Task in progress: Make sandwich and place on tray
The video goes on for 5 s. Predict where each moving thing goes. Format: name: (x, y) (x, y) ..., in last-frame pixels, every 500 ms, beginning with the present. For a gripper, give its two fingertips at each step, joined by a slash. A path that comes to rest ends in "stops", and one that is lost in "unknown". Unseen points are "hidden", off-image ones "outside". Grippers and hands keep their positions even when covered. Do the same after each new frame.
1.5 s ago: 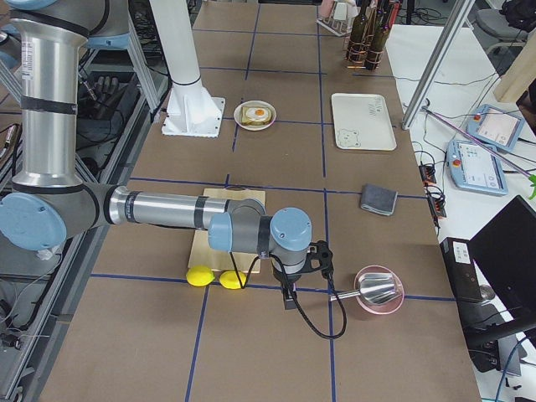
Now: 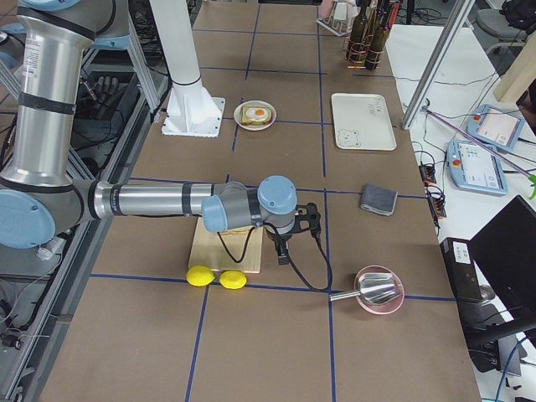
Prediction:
robot's right gripper: (279, 230)/(283, 258) (259, 222)/(259, 248) (251, 224)/(250, 247) (247, 219)/(247, 238) (243, 220)/(244, 236) (241, 222)/(242, 235) (240, 228)/(240, 229) (240, 218)/(240, 219) (249, 192)/(249, 193) (273, 155)/(273, 156) (276, 118)/(276, 118)

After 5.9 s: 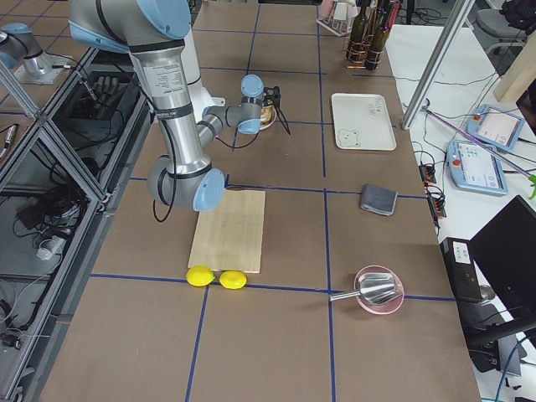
robot's left gripper: outside outside outside outside outside outside (311, 17)/(302, 20) (283, 55)/(278, 57) (262, 85)/(260, 89) (259, 100)/(258, 103) (258, 103)/(257, 106)
robot's right gripper: (258, 109)/(258, 110) (259, 112)/(259, 113) (267, 111)/(267, 124) (287, 120)/(287, 139) (296, 157)/(301, 176) (303, 213)/(313, 236) (288, 257)/(296, 286) (286, 261)/(291, 291) stops

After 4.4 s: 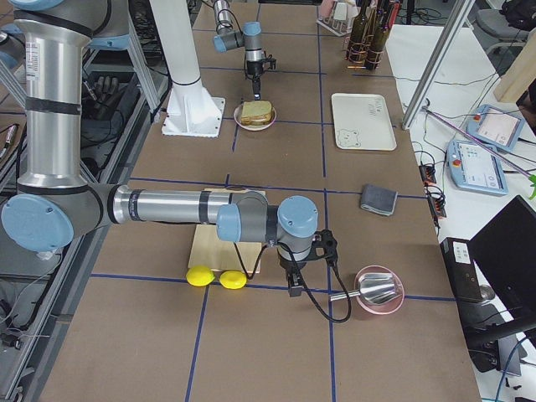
plain bread slice: (256, 109) (256, 109) (260, 107) (271, 103) (282, 99) (300, 95) (332, 96) (353, 101) (360, 107) stops
round white plate: (255, 116) (255, 116) (258, 114) (269, 110) (280, 105) (299, 102) (332, 102) (353, 107) (360, 112) stops
bread slice with fried egg: (255, 116) (255, 116) (259, 114) (270, 110) (281, 105) (300, 102) (332, 102) (353, 107) (360, 112) stops
robot's left gripper: (259, 100)/(258, 102) (258, 103)/(257, 105) (257, 105)/(257, 105) (257, 104)/(257, 104) (269, 98)/(269, 99) (299, 90)/(299, 90) (333, 89)/(333, 90) (353, 93)/(353, 93) (359, 97)/(360, 97) (359, 97)/(360, 100) (361, 87)/(361, 95)

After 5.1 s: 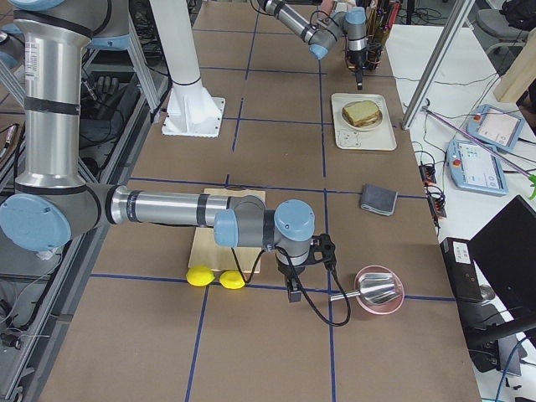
long pink reacher stick: (481, 145) (481, 145) (481, 145) (481, 145) (481, 145) (481, 145) (481, 145) (481, 145) (484, 142) (489, 140) (495, 137)
robot's left gripper: (360, 83)/(360, 91) (351, 50)/(348, 58) (329, 23)/(322, 30) outside/(307, 6) outside/(291, 1) outside outside outside outside outside outside

